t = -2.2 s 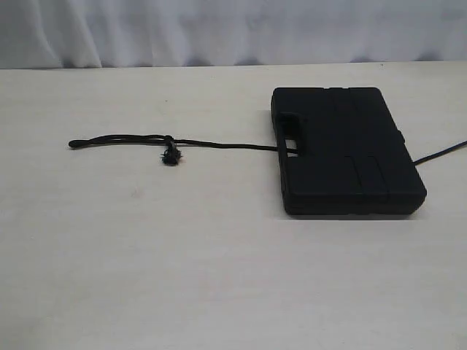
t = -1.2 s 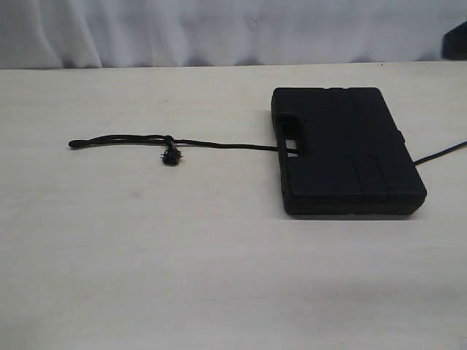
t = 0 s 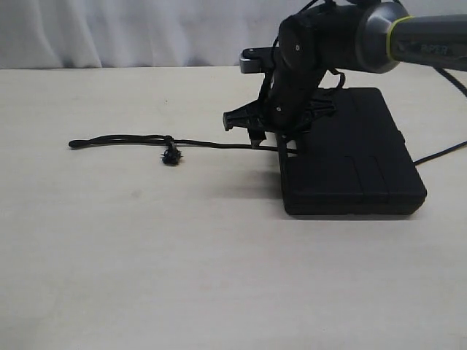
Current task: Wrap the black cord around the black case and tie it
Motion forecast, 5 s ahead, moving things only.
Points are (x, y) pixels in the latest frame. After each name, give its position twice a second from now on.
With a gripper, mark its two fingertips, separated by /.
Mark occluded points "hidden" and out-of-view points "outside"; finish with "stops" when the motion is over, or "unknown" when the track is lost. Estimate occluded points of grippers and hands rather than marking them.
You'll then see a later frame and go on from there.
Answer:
black plastic case: (345, 149) (345, 149) (345, 149) (344, 146) (337, 134) (311, 125) (279, 122) (293, 122) (304, 120) (315, 118) (323, 117)
black cord with knotted loop: (241, 147) (241, 147) (240, 147) (236, 147) (224, 146) (196, 145) (167, 144) stops
robot's right gripper: (249, 145)/(280, 141) (259, 151)/(287, 146) (261, 163)/(288, 157) (273, 161)/(283, 159) (279, 130)/(291, 128) (282, 92)/(299, 92) (248, 77)/(263, 80) (285, 77)/(300, 83) (332, 78)/(347, 83) (329, 75)/(345, 78) (324, 87)/(338, 89)

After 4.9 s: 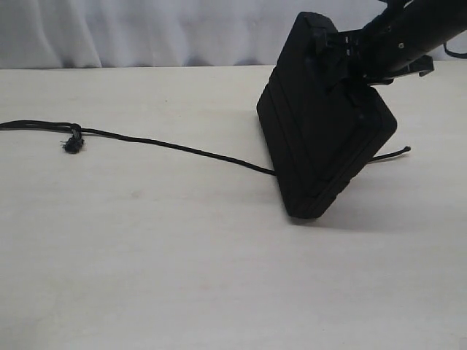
black plastic case: (323, 117) (321, 117) (317, 117) (310, 117) (303, 117) (283, 122) (264, 122) (265, 121) (267, 121) (259, 118) (256, 127)
robot's right gripper: (323, 87)/(338, 89) (319, 86)/(339, 89) (300, 73)/(321, 75) (304, 65)/(326, 67) (302, 77)/(319, 78) (277, 74)/(295, 80) (256, 77)/(274, 84) (260, 74)/(278, 81) (263, 75)/(281, 82) (256, 71)/(275, 78) (247, 87)/(266, 94)

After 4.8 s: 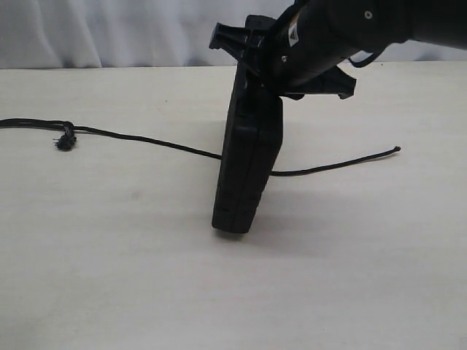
black plastic case: (250, 126) (263, 128) (287, 133) (264, 127) (250, 128) (248, 128) (246, 127) (244, 127) stops
robot's left gripper: outside outside outside outside outside outside outside outside outside outside (62, 124)/(64, 125)
robot's right gripper: (246, 80)/(265, 87) (268, 88)/(287, 92) (312, 97)/(332, 100) (265, 85)/(284, 89) (242, 87)/(261, 92) (239, 86)/(258, 91) (235, 84)/(253, 89) (234, 84)/(252, 88) (233, 83)/(252, 87) stops

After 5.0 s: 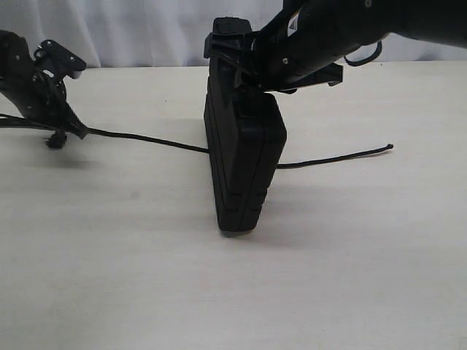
black cord with knotted loop: (155, 140) (154, 143) (151, 161) (150, 184) (150, 188) (182, 195) (196, 195) (204, 193) (212, 191) (222, 173) (217, 145)
robot's left gripper: (62, 124)/(64, 125) (65, 120)/(75, 125) (118, 189)/(122, 188) (76, 160)/(94, 166) (62, 223)/(81, 232) (176, 199)/(183, 197) (132, 206)/(130, 218) (157, 204)/(135, 229) (162, 212)/(147, 230) (142, 201)/(140, 208) (109, 104)/(113, 109)

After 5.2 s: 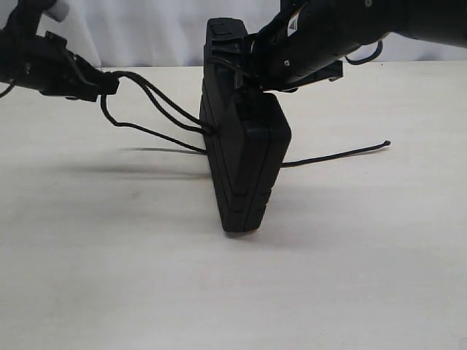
black cord with knotted loop: (212, 131) (211, 115) (214, 114) (224, 117) (237, 120) (246, 120) (246, 119) (248, 118) (254, 117) (258, 120) (259, 122)
robot's left gripper: (112, 83)/(116, 86) (110, 43)/(113, 45) (107, 73)/(110, 77) (126, 73)/(129, 76) (177, 84)/(181, 89) (215, 85)/(219, 91) (215, 76)/(220, 81) (217, 74)/(222, 80) (219, 80)/(224, 86) (242, 77)/(246, 83) (225, 65)/(237, 95)

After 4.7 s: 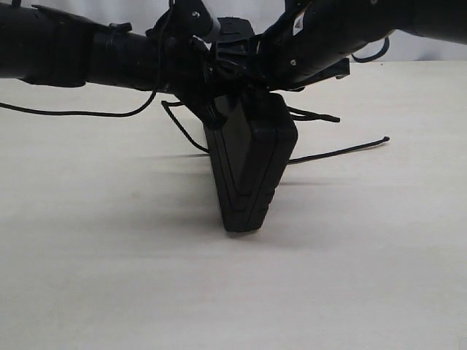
black plastic case: (247, 126) (244, 127) (244, 127) (244, 127) (243, 127) (242, 127) (223, 130) (202, 135) (210, 151) (239, 171) (238, 177)
black cord with knotted loop: (259, 121) (258, 122) (257, 124) (254, 124) (253, 124) (251, 125) (237, 130) (224, 134) (228, 142) (247, 157) (250, 162)
robot's left gripper: (241, 79)/(245, 85) (216, 74)/(220, 115) (203, 101)/(204, 113) (212, 91)/(213, 92) (224, 76)/(235, 96) (182, 86)/(189, 115) (107, 71)/(127, 88) (91, 71)/(114, 84) (97, 73)/(119, 86) stops
robot's right gripper: (236, 86)/(255, 88) (234, 86)/(252, 87) (234, 86)/(252, 87) (234, 86)/(252, 87) (233, 86)/(251, 88) (232, 86)/(251, 88) (203, 94)/(222, 95) (157, 103)/(177, 103) (145, 111)/(161, 112) (173, 169)/(184, 168) (153, 150)/(186, 147)

